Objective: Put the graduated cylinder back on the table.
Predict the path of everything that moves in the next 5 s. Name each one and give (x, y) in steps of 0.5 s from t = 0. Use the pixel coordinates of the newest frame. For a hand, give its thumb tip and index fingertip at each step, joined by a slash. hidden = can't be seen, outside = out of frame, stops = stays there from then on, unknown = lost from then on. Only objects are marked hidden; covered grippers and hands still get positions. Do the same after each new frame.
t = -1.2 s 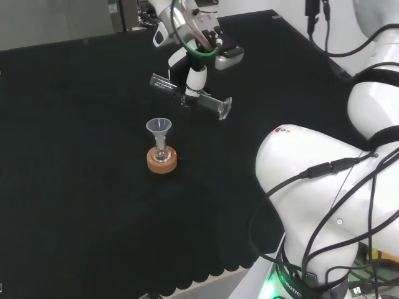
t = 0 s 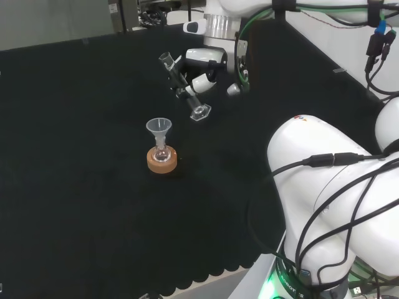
clear glass graduated cylinder: (184, 87) (181, 89) (179, 92) (178, 93) (179, 94) (179, 95) (179, 97) (180, 98) (183, 97) (185, 94) (186, 94)
white and black five-fingered robot hand: (178, 93)/(173, 77) (176, 96)/(171, 80) (174, 98)/(170, 83) (172, 100)/(169, 85) (174, 100)/(170, 86) (174, 102)/(171, 87) (174, 104)/(170, 89) (175, 105)/(170, 91) (177, 101)/(170, 89) (178, 95)/(169, 80) (179, 90)/(169, 69)

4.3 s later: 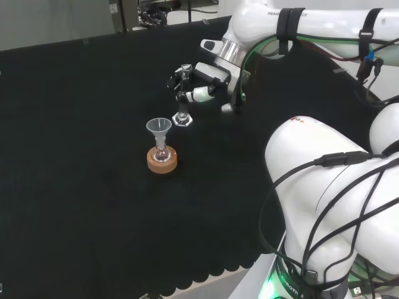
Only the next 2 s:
white and black five-fingered robot hand: (178, 97)/(170, 84) (179, 92)/(169, 73) (179, 87)/(168, 62) (185, 75)/(177, 48) (191, 64)/(187, 34)

